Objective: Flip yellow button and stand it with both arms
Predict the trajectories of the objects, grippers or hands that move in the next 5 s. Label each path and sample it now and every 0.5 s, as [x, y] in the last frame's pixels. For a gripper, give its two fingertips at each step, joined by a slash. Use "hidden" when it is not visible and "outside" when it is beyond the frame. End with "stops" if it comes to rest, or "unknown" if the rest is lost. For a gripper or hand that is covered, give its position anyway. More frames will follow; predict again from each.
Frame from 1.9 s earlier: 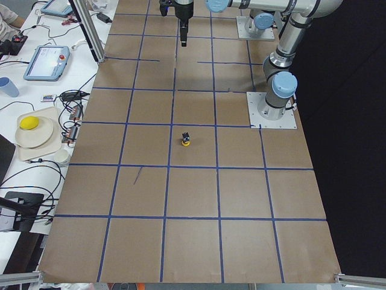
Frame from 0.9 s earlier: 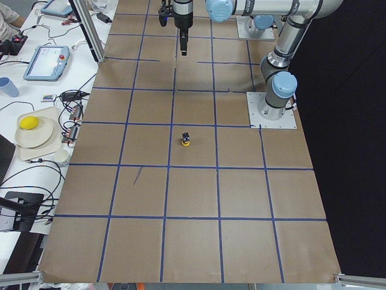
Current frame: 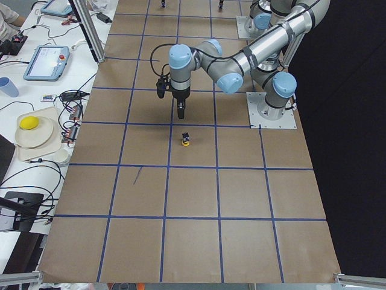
yellow push button with black body: [186, 140] [186, 140] [186, 140] [186, 140] [186, 140] [186, 140] [186, 140] [187, 126] [188, 106] hidden hidden
robot's left gripper: [182, 118]/[182, 103] [184, 138]/[183, 122] [183, 142]/[181, 127] [183, 144]/[182, 129] [184, 143]/[182, 130] [186, 145]/[184, 132] [186, 144]/[184, 134] [186, 138]/[185, 132] [187, 109]/[186, 101] [190, 56]/[191, 48] [192, 10]/[193, 2]

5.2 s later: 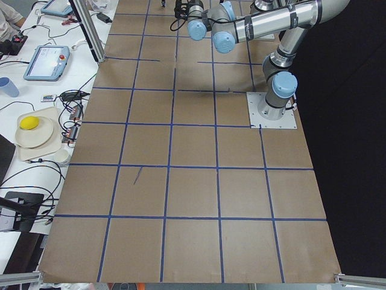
robot's left gripper: outside outside outside outside outside outside outside outside outside [190, 3]/outside [184, 22]/[184, 3]

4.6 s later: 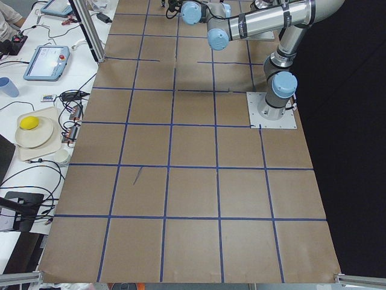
robot's left gripper: [188, 7]/outside [183, 26]/[183, 8] [183, 43]/[182, 27] [186, 45]/[184, 33] [188, 46]/[186, 34] [187, 45]/[185, 31] [187, 46]/[186, 32] [190, 51]/[189, 39] [193, 47]/[194, 35] stops
robot's right gripper: outside outside outside outside outside [189, 0]/outside [190, 1]/outside [191, 3]/[187, 0] [193, 4]/outside outside outside

